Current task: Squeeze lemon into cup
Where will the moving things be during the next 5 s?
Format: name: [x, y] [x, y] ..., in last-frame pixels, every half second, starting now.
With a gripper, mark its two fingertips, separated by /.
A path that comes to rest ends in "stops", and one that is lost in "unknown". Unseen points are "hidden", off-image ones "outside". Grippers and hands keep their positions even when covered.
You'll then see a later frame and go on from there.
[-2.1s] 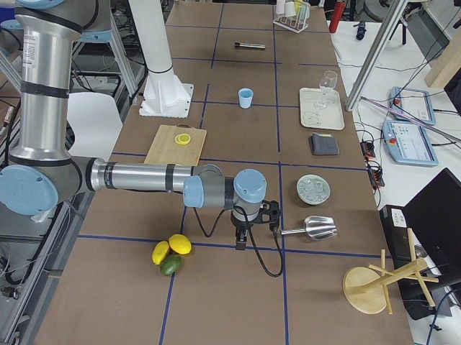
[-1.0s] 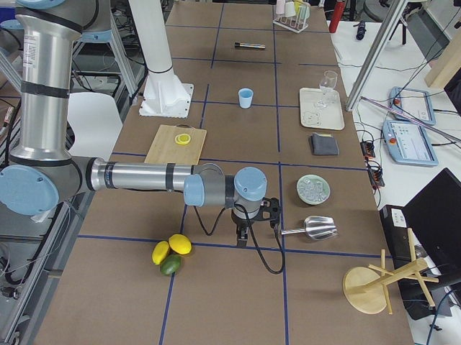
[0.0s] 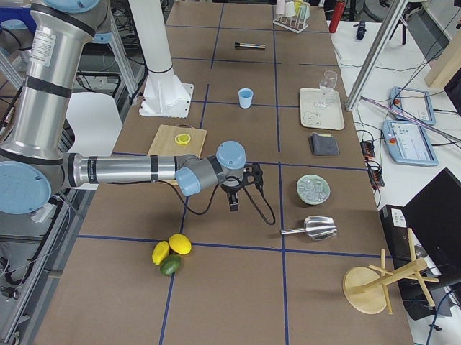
robot's right gripper: [229, 186]/[233, 207] [213, 147]/[214, 165] [194, 125]/[191, 141] [185, 129]/[181, 144] [185, 130]/[181, 144] [186, 130]/[181, 144] [186, 132]/[182, 145] [186, 134]/[182, 145] [187, 134]/[183, 144] [188, 134]/[185, 143] [190, 133]/[187, 141]

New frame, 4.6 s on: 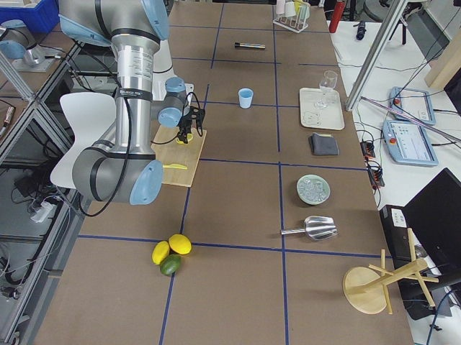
yellow lemon slice: [189, 137] [190, 134] [198, 127] [219, 109] [233, 98] hidden hidden hidden hidden hidden hidden
robot's left gripper: outside outside outside outside outside outside outside outside outside/[261, 5] [265, 24]/[263, 30] [261, 36]/[259, 43]
robot's right gripper: [189, 134]/[186, 143] [190, 132]/[187, 141] [195, 125]/[192, 134] [216, 108]/[212, 116] [241, 91]/[237, 99] [251, 84]/[247, 92] [252, 85]/[247, 92] [250, 84]/[244, 94] [247, 88]/[240, 101] [243, 110]/[238, 124] [241, 117]/[237, 131]

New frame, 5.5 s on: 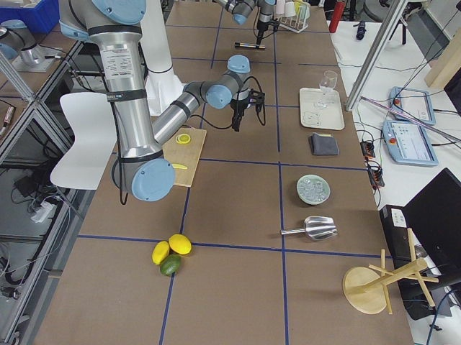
metal muddler with black tip: [250, 46] [251, 45] [251, 45] [252, 46] [253, 48] [253, 53] [252, 60] [252, 68] [251, 74] [250, 80] [249, 81]
robot's left gripper: [258, 41]/[256, 46] [257, 43]/[256, 46] [258, 42]/[258, 44] [259, 38]/[257, 39] [257, 41]/[254, 42] [265, 46]/[261, 47] [256, 58]/[252, 59] [255, 61]/[252, 63] [257, 66]/[254, 68] [255, 72]/[252, 74] [254, 75]/[251, 77]

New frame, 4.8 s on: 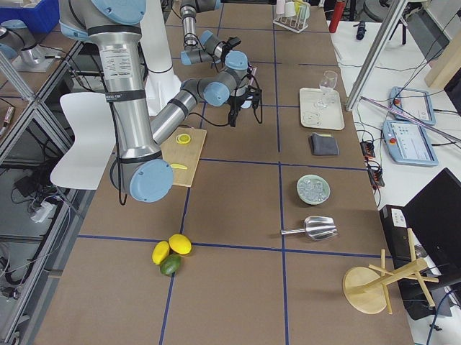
metal muddler with black tip: [249, 83] [250, 79] [250, 75] [252, 70] [256, 65] [262, 63] [268, 61] [264, 53] [258, 45] [253, 39] [252, 40]
robot's left gripper: [254, 74]/[252, 76] [254, 75]/[251, 77] [254, 72]/[251, 74] [255, 57]/[251, 60] [261, 55]/[258, 57] [268, 56]/[265, 59] [276, 52]/[273, 54] [275, 42]/[272, 43] [267, 35]/[266, 36] [259, 36]/[258, 39] [259, 38]/[258, 41]

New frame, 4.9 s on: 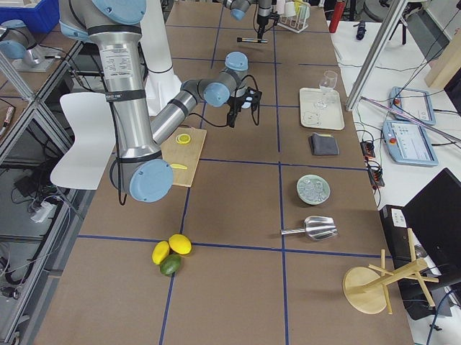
robot's left gripper: [259, 38]/[258, 40] [259, 39]/[258, 41] [258, 40]/[258, 42] [258, 42]/[258, 44] [257, 41]/[257, 46] [259, 36]/[258, 43] [270, 18]/[266, 24] outside/[268, 4] outside outside outside
robot's right gripper: [238, 112]/[232, 126] [238, 111]/[231, 126] [237, 109]/[231, 123] [237, 108]/[230, 123] [236, 108]/[230, 123] [236, 109]/[229, 123] [237, 119]/[231, 134] [240, 139]/[236, 155] [239, 169]/[237, 189] [231, 195]/[231, 217] [227, 200]/[228, 223]

